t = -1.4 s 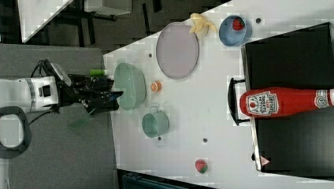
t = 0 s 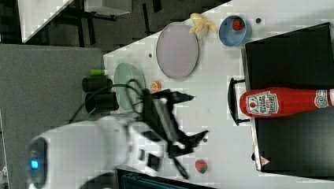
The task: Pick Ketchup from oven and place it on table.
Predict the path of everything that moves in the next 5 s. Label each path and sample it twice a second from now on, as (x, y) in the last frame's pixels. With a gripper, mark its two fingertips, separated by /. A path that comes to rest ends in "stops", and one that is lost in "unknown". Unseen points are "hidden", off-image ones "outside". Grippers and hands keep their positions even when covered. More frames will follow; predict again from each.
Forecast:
red ketchup bottle: (287, 102) (287, 102) (292, 99) (279, 94) (253, 86) (228, 78) (189, 73) (140, 71) (161, 80) (185, 89) (207, 98)
black two-finger gripper: (194, 97)/(208, 132) (236, 91)/(248, 128) (255, 90)/(263, 125) (249, 87)/(256, 120) (224, 82)/(234, 114) (200, 77)/(213, 108) (167, 77)/(182, 102) (126, 79)/(144, 96) (146, 85)/(162, 101) (169, 91)/(182, 107) (187, 96)/(197, 112)

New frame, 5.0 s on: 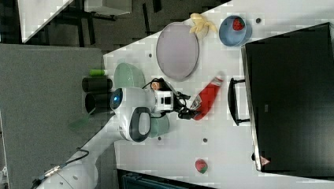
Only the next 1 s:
black two-finger gripper: (190, 97)/(200, 113) (148, 81)/(162, 97) (123, 72)/(139, 88)

